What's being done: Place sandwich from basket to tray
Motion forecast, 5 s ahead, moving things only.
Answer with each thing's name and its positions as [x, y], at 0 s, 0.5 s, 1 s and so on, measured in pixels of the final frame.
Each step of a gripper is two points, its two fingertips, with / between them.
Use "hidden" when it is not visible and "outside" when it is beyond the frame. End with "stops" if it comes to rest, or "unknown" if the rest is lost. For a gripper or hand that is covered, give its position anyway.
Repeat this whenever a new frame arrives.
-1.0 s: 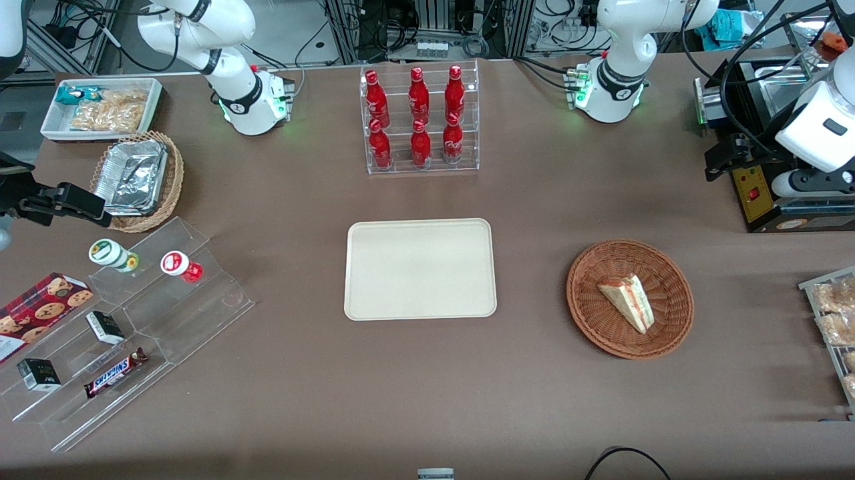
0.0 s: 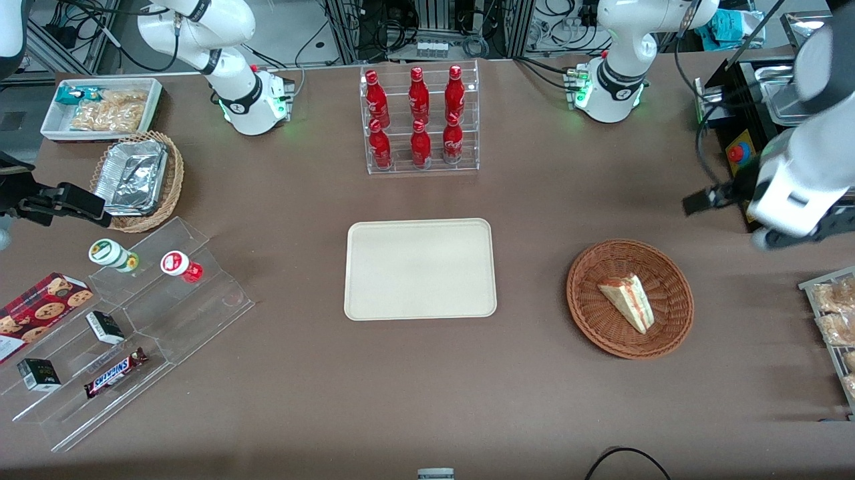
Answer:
triangular sandwich: [628, 301] [628, 301] [628, 301] [628, 301] [605, 297] [521, 292] [438, 278] [423, 269] stops
gripper: [688, 210]/[737, 196] [638, 281]/[674, 260] [617, 305]/[646, 280] [611, 298]/[631, 279] [610, 292]/[619, 285] [511, 270]/[520, 265] [426, 257]/[436, 255] [417, 253]/[427, 252] [410, 247]/[440, 244] [478, 253]/[521, 246] [580, 240]/[627, 233]

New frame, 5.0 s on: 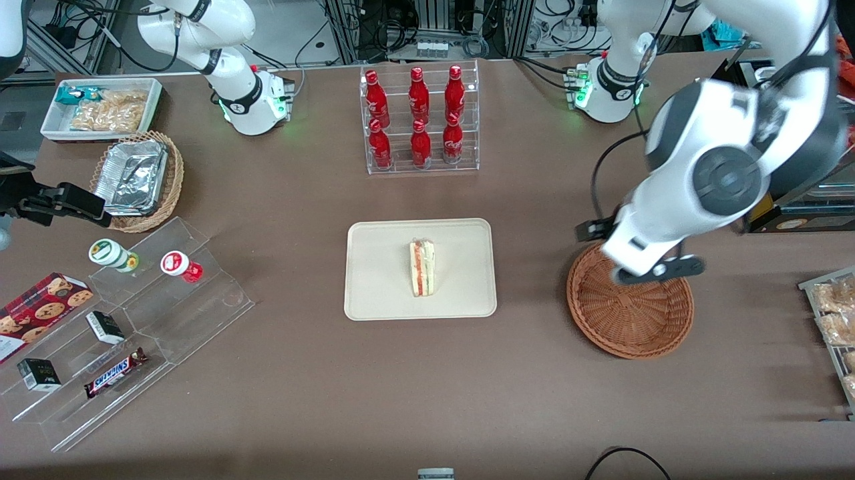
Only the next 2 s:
gripper: [587, 237]/[634, 229] [664, 183]/[717, 175] [676, 179]/[729, 171] [693, 180]/[748, 175] [704, 184]/[761, 181]

